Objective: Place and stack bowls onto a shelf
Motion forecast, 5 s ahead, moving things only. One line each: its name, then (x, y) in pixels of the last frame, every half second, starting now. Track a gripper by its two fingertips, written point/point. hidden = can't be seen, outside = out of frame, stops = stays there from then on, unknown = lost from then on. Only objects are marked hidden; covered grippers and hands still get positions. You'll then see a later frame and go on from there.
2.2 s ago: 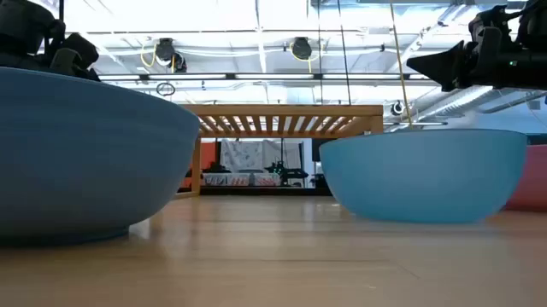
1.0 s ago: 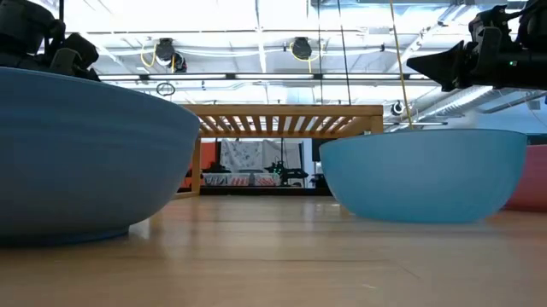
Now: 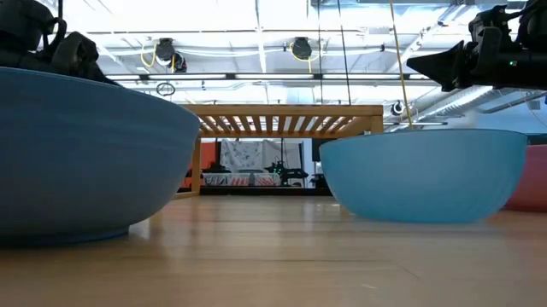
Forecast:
robot's left gripper: (139, 103)/(139, 98) (142, 94)/(142, 87) (129, 68)/(130, 62) (84, 70)/(92, 66) (98, 93)/(105, 92) (93, 109)/(103, 110) (95, 118)/(104, 119) (104, 129)/(113, 130) (106, 130)/(113, 132) (79, 128)/(89, 131) (80, 155)/(90, 157)

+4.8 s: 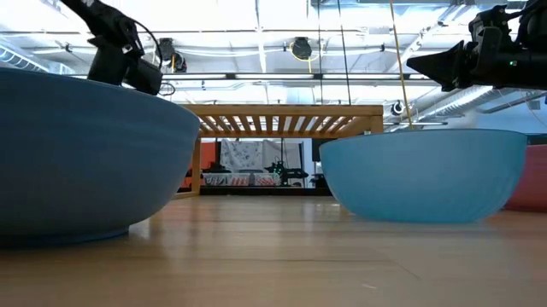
pale pink bowl: hidden hidden hidden hidden hidden hidden hidden hidden hidden (131, 99) (144, 40)
slatted wooden shelf: (277, 151) (277, 151) (277, 151) (277, 151) (277, 151) (277, 151) (277, 151) (277, 151) (277, 151) (287, 150) (290, 150)
robot's left gripper: (74, 146)/(84, 148) (90, 159)/(99, 160) (91, 160)/(101, 161) (94, 160)/(103, 161) (93, 160)/(102, 161) (94, 160)/(103, 161) (91, 181)/(101, 181) (100, 185)/(101, 185) (98, 164)/(98, 164) (98, 114)/(98, 114) (116, 52)/(116, 52)

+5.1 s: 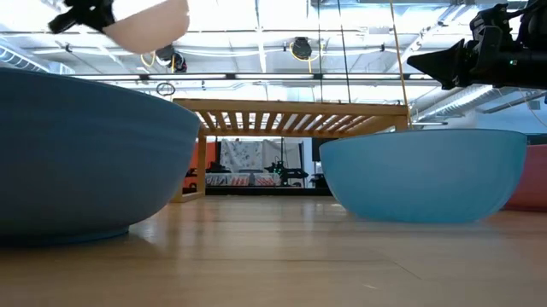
pale pink bowl: (147, 25) (192, 34) (218, 71) (220, 86) stops
robot's left gripper: (125, 43)/(125, 43) (183, 46)/(183, 46) (206, 86)/(206, 85) (210, 92)/(212, 91) (214, 61)/(215, 59) (175, 16)/(176, 14) outside outside outside (49, 9)/(49, 5) (56, 2)/outside
robot's right gripper: (410, 65)/(410, 65) (410, 65)/(410, 65) (410, 65)/(410, 65) (410, 65)/(410, 65) (410, 65)/(410, 65) (410, 65)/(410, 65) (411, 62)/(411, 62) (415, 42)/(415, 42) (409, 65)/(409, 65) (407, 66)/(407, 66) (404, 19)/(404, 19)

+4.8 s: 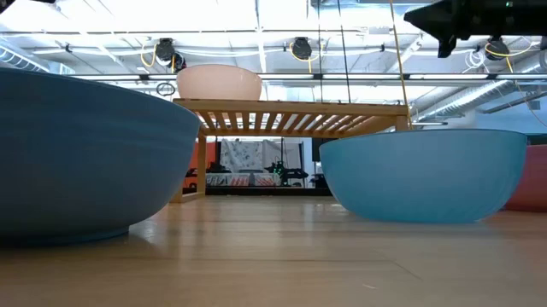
pale pink bowl: (220, 84) (220, 84) (220, 84) (220, 84) (220, 84) (193, 87) stops
slatted wooden shelf: (290, 150) (290, 150) (290, 150) (290, 150) (290, 150) (262, 151) stops
robot's left gripper: (56, 3)/outside (56, 2)/outside (56, 0)/outside (54, 2)/outside (52, 4)/(51, 0) (52, 4)/(51, 0) (40, 11)/(39, 7) stops
robot's right gripper: (405, 13)/(405, 13) (400, 28)/(399, 35) (404, 39)/(403, 46) (394, 55)/(392, 64) (377, 99)/(375, 105) (347, 106)/(345, 112) (360, 54)/(357, 63) (418, 69)/(414, 81) (420, 127)/(417, 134) (400, 122)/(397, 129) (419, 146)/(416, 150)

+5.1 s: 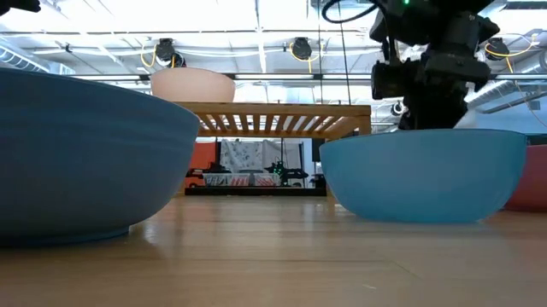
pale pink bowl: (193, 87) (193, 87) (193, 87) (193, 87) (193, 87) (197, 86) (203, 84) (208, 83) (213, 85) (224, 86) (223, 86)
translucent light blue bowl: (423, 176) (454, 176) (373, 52) (316, 7) (264, 0) (245, 16) (233, 36) (222, 56) (220, 62) (224, 70) (223, 82)
robot's right gripper: (421, 153)/(418, 157) (406, 163)/(406, 163) (354, 68)/(354, 68) (314, 12)/(314, 12) outside (250, 18)/(250, 18) (239, 33)/(239, 33) (232, 55)/(232, 55) (230, 51)/(231, 51) (220, 32)/(222, 33) (220, 19)/(223, 20)

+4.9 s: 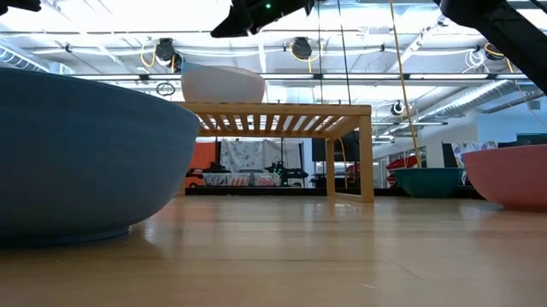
robot's left gripper: (40, 11)/(39, 7) (74, 16)/(74, 13) (173, 32)/(174, 30) (205, 65)/(206, 63) (205, 72)/(205, 71) (201, 44)/(202, 42) (144, 9)/(144, 7) (122, 15)/(121, 12) (90, 21)/(89, 19) (76, 24)/(75, 21) (76, 24)/(75, 21)
robot's right gripper: (217, 26)/(220, 27) outside outside outside outside outside outside outside/(346, 4) (329, 6)/(326, 13) outside/(333, 14) (375, 20)/(364, 41)

